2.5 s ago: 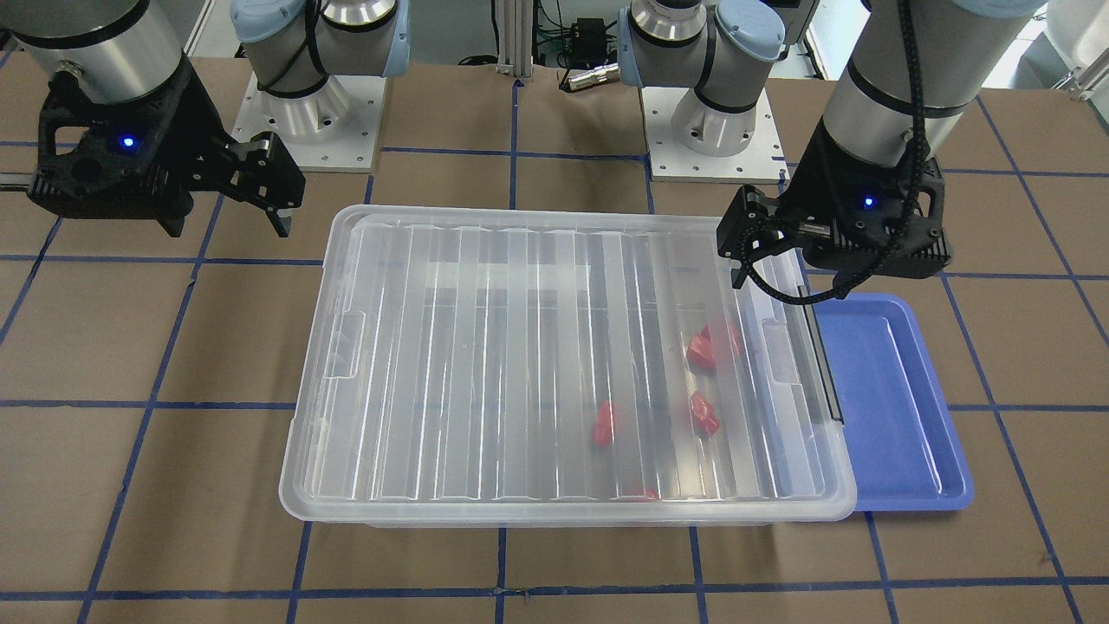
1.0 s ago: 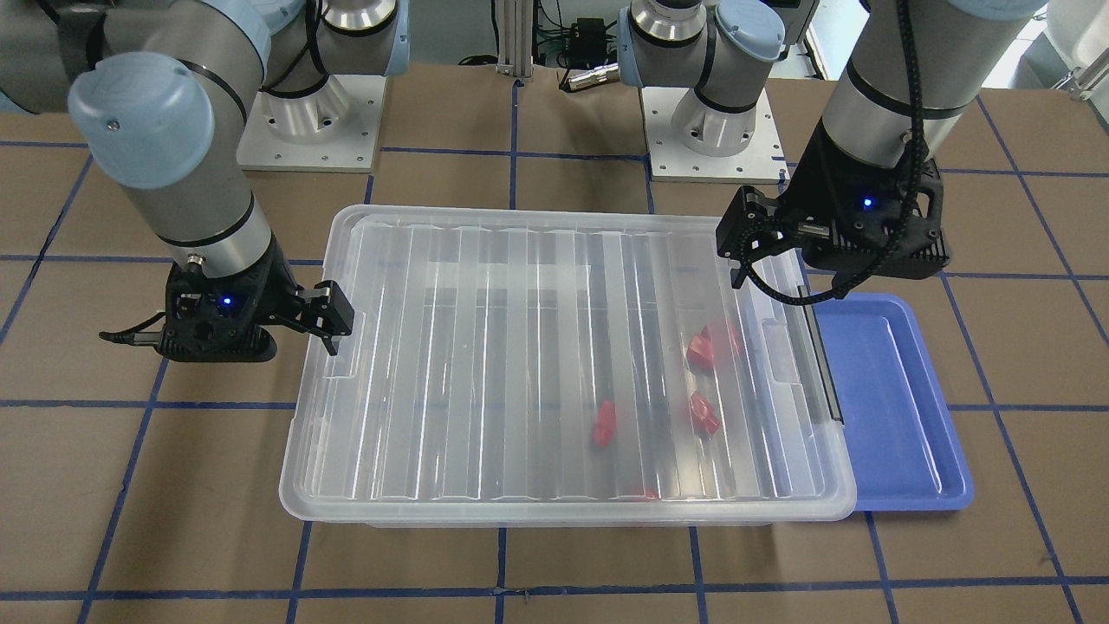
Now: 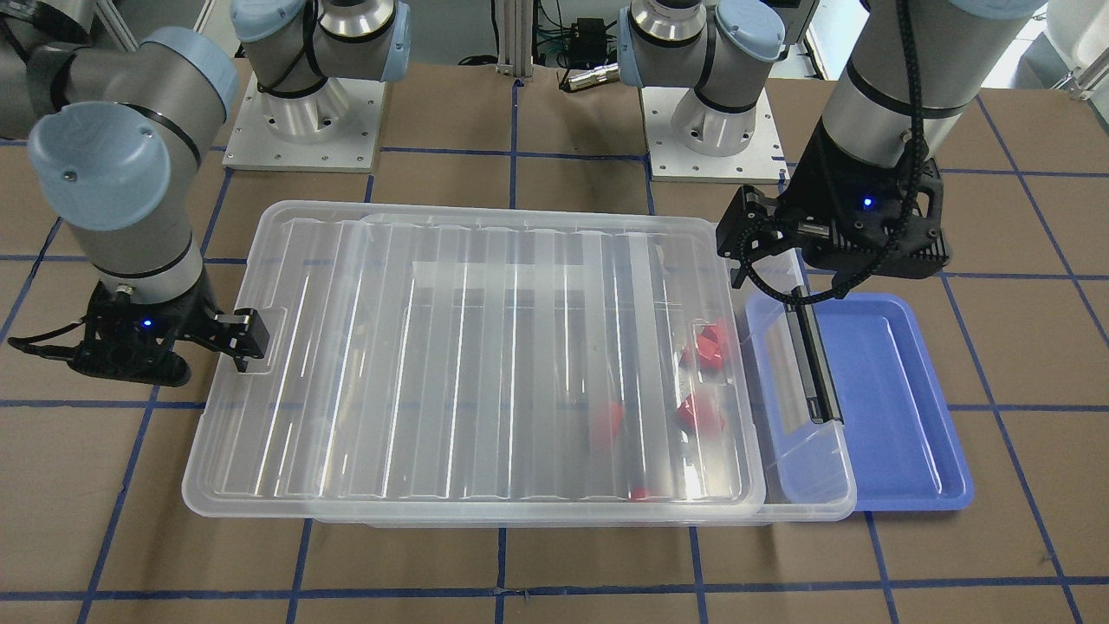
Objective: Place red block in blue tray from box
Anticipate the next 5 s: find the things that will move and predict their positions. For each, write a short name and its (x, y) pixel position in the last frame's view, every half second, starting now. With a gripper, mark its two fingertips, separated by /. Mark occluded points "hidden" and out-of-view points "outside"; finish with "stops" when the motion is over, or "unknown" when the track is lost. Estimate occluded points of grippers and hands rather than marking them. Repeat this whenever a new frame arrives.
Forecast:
clear plastic box lid: (480, 361) (445, 358) (411, 355) (400, 354) stops
robot's left gripper: (830, 292)/(738, 283) (827, 291)/(736, 282) (825, 292)/(734, 283) (805, 303)/(718, 293) (758, 348)/(681, 337) (765, 378)/(693, 376) (750, 394)/(685, 401) (734, 407)/(674, 417) (729, 410)/(670, 420) (738, 404)/(680, 417) (732, 402)/(678, 414)
robot's right gripper: (245, 363)/(161, 353) (188, 350)/(105, 334) (159, 335)/(77, 315) (153, 330)/(70, 310) (213, 305)/(115, 298) (294, 255)/(207, 243) (299, 247)/(214, 235) (292, 246)/(205, 232) stops

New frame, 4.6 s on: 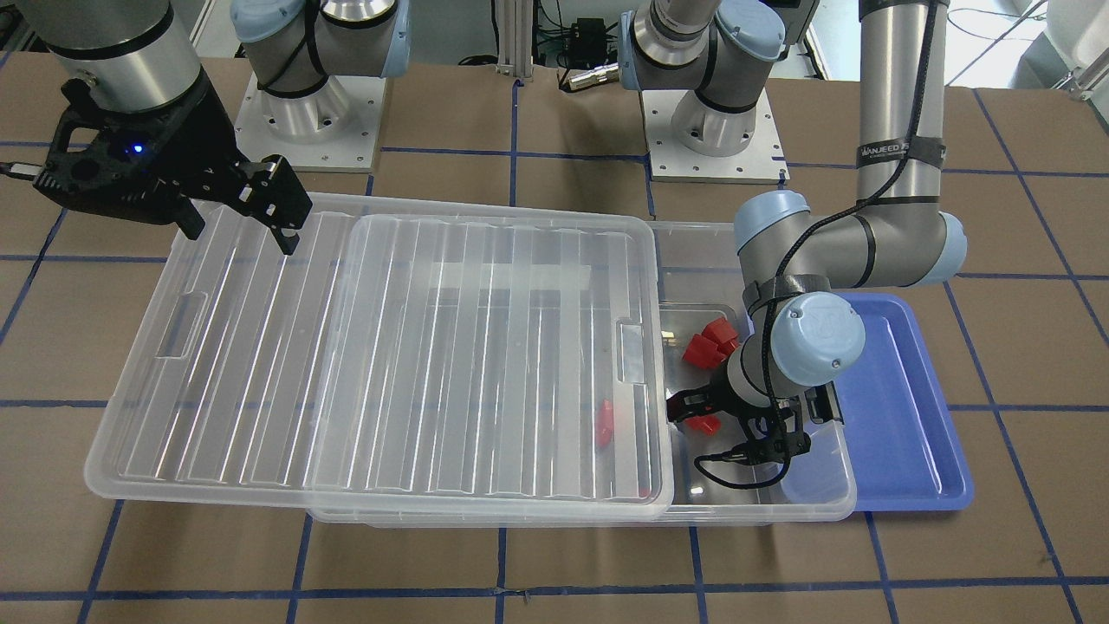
clear plastic box lid: (400, 354) (400, 354) (400, 354) (400, 354) (400, 354) (400, 354) (400, 354) (400, 354) (400, 354) (418, 356) (469, 359)
red block: (698, 414) (701, 418) (712, 421) (742, 418) (776, 417) (821, 421) (867, 425) (890, 427) (875, 423) stops
robot's left gripper: (736, 402)/(680, 415) (730, 403)/(677, 415) (713, 410)/(692, 415) (740, 414)/(717, 418) (796, 399)/(768, 399) (913, 411)/(887, 404) (926, 426)/(903, 418) (894, 417)/(871, 410) (911, 391)/(848, 382) (882, 328)/(796, 323) (818, 267)/(730, 271)
robot's right gripper: (289, 247)/(202, 233) (285, 246)/(198, 231) (285, 246)/(197, 231) (284, 247)/(197, 232) (283, 247)/(195, 232) (230, 255)/(139, 243) (121, 259)/(25, 256) (89, 276)/(4, 273) (110, 295)/(29, 292) (158, 317)/(77, 320) (241, 336)/(164, 337)

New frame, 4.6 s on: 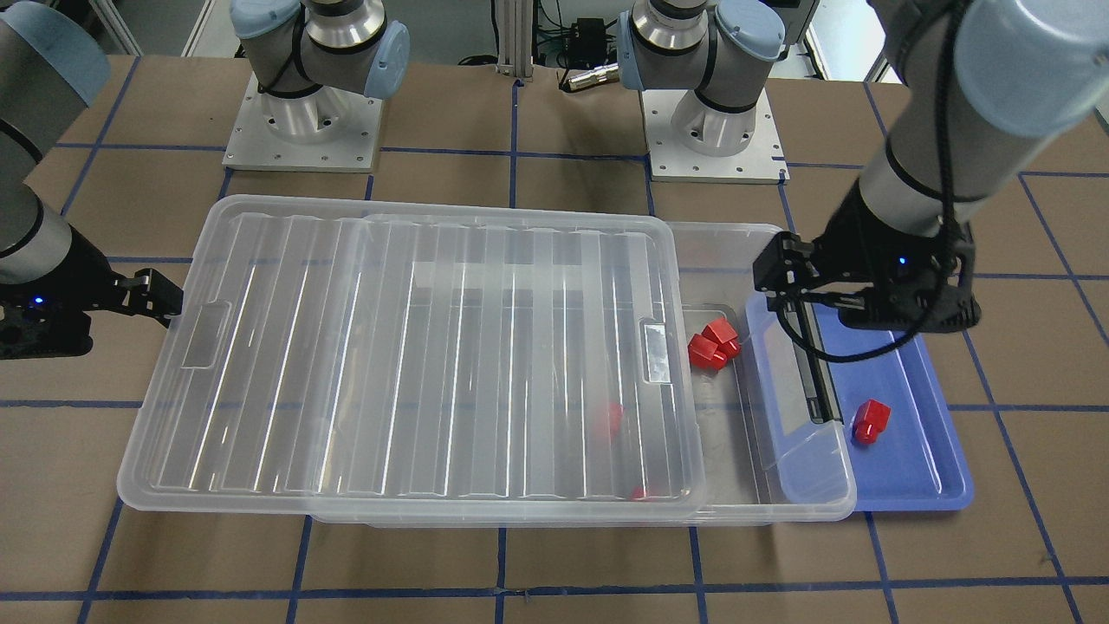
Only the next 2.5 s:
clear plastic box lid: (425, 357) (483, 359) (542, 362) (560, 362) stops
robot's left gripper: (863, 308)/(774, 305) (820, 265)/(732, 268) (835, 260)/(746, 261) stops
robot's right gripper: (173, 322)/(92, 326) (264, 338)/(186, 338) (292, 339)/(213, 340) (266, 278)/(171, 278) (322, 230)/(228, 225) (327, 227)/(233, 220)

